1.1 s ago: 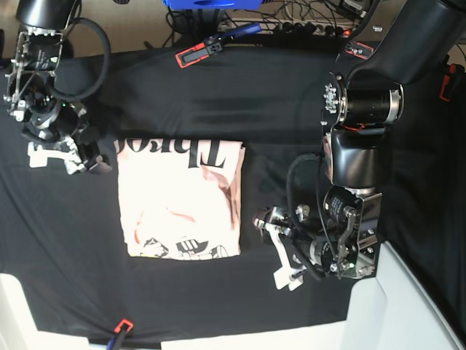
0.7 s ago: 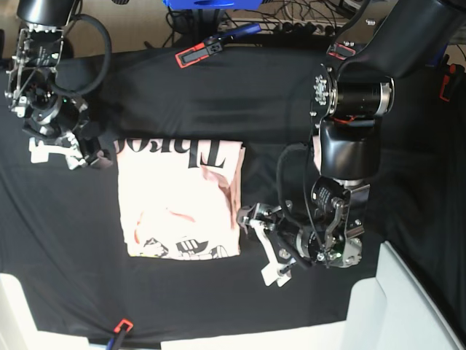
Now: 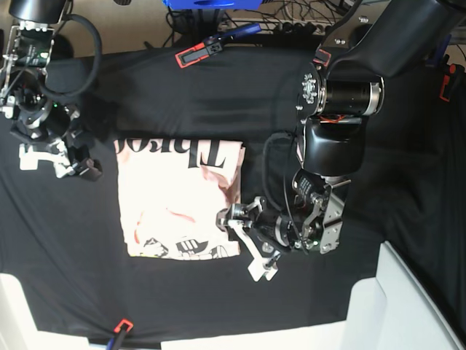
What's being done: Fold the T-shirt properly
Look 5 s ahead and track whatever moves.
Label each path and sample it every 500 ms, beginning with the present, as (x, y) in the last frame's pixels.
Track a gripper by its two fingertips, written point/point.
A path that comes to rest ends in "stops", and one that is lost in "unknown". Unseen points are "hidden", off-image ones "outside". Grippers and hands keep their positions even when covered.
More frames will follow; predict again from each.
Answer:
pale pink printed T-shirt: (180, 198) (180, 198) (180, 198) (180, 198) (181, 198) (184, 203) (188, 208) (191, 207) stops
robot's left gripper: (238, 215)/(218, 213) (234, 216)/(213, 215) (228, 213)/(207, 209) (223, 213)/(216, 212) (221, 217)/(220, 217) (224, 230)/(223, 230) (234, 245)/(233, 245) (249, 233)/(248, 233) (264, 239)/(241, 238) (224, 254)/(224, 254) (221, 201)/(221, 201)
robot's right gripper: (99, 176)/(92, 149) (99, 174)/(93, 148) (99, 174)/(93, 148) (99, 174)/(92, 148) (100, 171)/(93, 145) (101, 169)/(94, 144) (101, 168)/(93, 143) (101, 170)/(94, 144) (106, 182)/(98, 158) (134, 189)/(126, 179) (143, 180)/(142, 180)

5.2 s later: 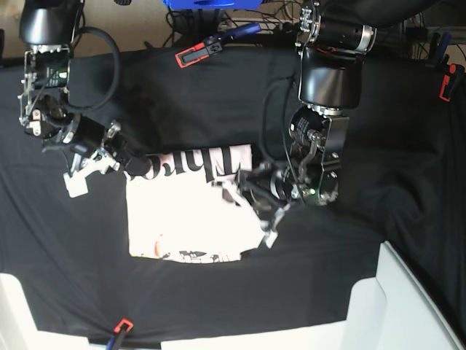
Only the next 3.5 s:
robot's left gripper: (224, 185)/(223, 185) (226, 171)/(226, 171) (251, 210)/(251, 210) (333, 170)/(333, 170) (348, 113)/(348, 113) (374, 55)/(373, 55) (369, 18)/(369, 17) outside
robot's right gripper: (146, 170)/(145, 169) (144, 151)/(143, 151) (116, 162)/(116, 161) (100, 111)/(99, 111) (51, 75)/(51, 75) (53, 24)/(53, 24) outside outside

